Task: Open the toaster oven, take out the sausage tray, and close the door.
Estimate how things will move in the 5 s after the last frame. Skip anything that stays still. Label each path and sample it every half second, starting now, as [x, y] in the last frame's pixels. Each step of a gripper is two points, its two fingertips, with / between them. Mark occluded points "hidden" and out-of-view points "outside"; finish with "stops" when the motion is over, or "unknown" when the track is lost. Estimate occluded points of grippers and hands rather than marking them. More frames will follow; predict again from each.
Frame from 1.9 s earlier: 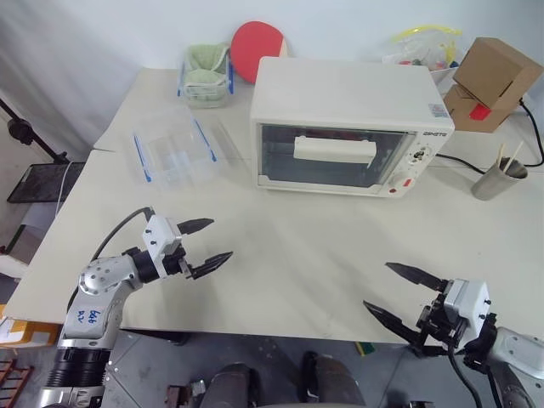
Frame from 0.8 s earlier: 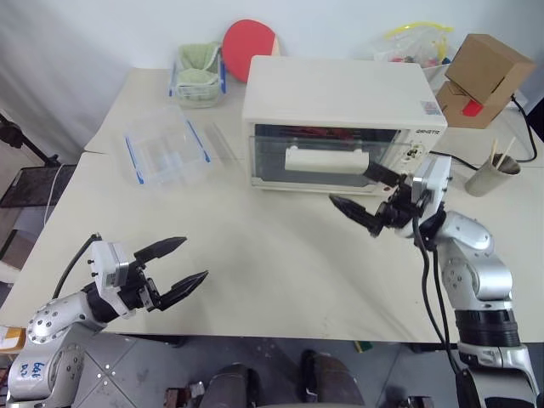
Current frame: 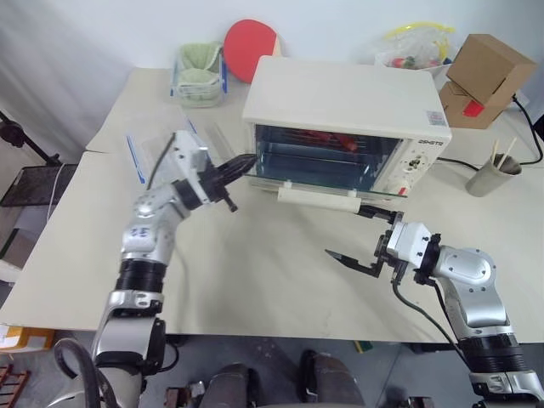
white toaster oven: [343, 128] [354, 131] [344, 133] [335, 133] [339, 135] [343, 136] [344, 134] [337, 133] [335, 131] stops
glass oven door with white handle: [322, 190] [320, 213] [313, 226] [304, 226] [307, 229] [310, 232] [310, 232] [304, 232] [302, 230] [300, 228] [299, 226]
metal baking tray: [327, 131] [337, 133] [328, 136] [319, 136] [323, 137] [327, 139] [328, 137] [321, 136] [318, 135] [317, 134] [315, 138]
red sausage: [312, 134] [323, 134] [314, 140] [304, 139] [309, 141] [314, 142] [314, 140] [307, 140] [304, 138] stops
red sausage: [343, 139] [353, 139] [343, 144] [334, 143] [339, 144] [343, 145] [344, 145] [337, 144] [334, 143] stops
left gripper: [257, 156]/[257, 159] [277, 182]/[277, 185] [272, 201]/[272, 205] [261, 208]/[261, 212] [260, 223]/[260, 226] [259, 237]/[259, 241] [224, 218]/[241, 235] [207, 207]/[236, 228] [221, 185]/[248, 208] [239, 160]/[263, 185] [255, 139]/[275, 167]
right gripper: [344, 206]/[325, 250] [367, 244]/[345, 280] [423, 225]/[387, 256] [399, 215]/[369, 247] [401, 212]/[369, 244] [404, 208]/[369, 241] [342, 165]/[312, 204] [309, 147]/[291, 167] [301, 146]/[290, 157] [297, 147]/[291, 155] [294, 150]/[293, 154]

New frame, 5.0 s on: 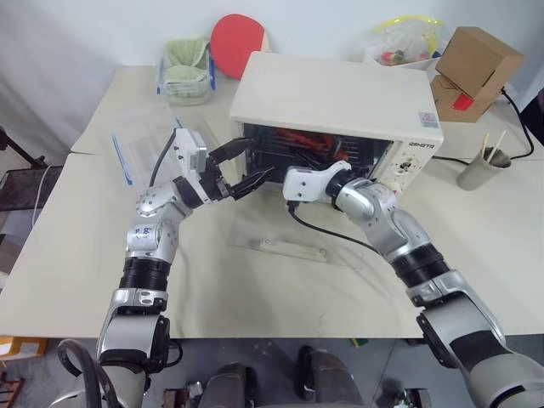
white toaster oven: [334, 127] [339, 128] [344, 129] [344, 130] [343, 130] [342, 130] [343, 131] [343, 133] [343, 135] [345, 134] [350, 135]
glass oven door with white handle: [299, 226] [304, 226] [309, 226] [309, 227] [308, 227] [307, 227] [307, 227] [307, 228] [306, 229] [319, 183] [328, 166]
metal baking tray: [315, 138] [318, 165] [321, 193] [315, 200] [303, 208] [301, 206] [264, 213] [215, 229] [166, 246] [170, 242] [216, 252]
red sausage: [301, 139] [302, 170] [303, 201] [297, 216] [287, 227] [285, 226] [256, 235] [217, 249] [178, 263] [184, 259] [219, 273]
red sausage: [332, 146] [338, 174] [344, 202] [340, 207] [327, 212] [324, 213] [287, 213] [241, 224] [195, 235] [201, 231] [244, 250]
left gripper: [255, 139]/[275, 167] [247, 147]/[265, 171] [238, 155]/[255, 175] [250, 182]/[255, 192] [264, 200]/[259, 206] [260, 209]/[256, 214] [229, 222]/[227, 228] [188, 244]/[187, 250] [147, 266]/[148, 272] [152, 261]/[153, 267] [191, 263]/[188, 269]
right gripper: [294, 150]/[293, 154] [295, 182]/[297, 188] [297, 214]/[300, 223] [293, 226]/[297, 235] [284, 237]/[291, 247] [286, 233]/[290, 249] [307, 231]/[305, 249] [337, 243]/[336, 253] [366, 255]/[367, 258] [376, 204]/[378, 208] [402, 217]/[393, 241]

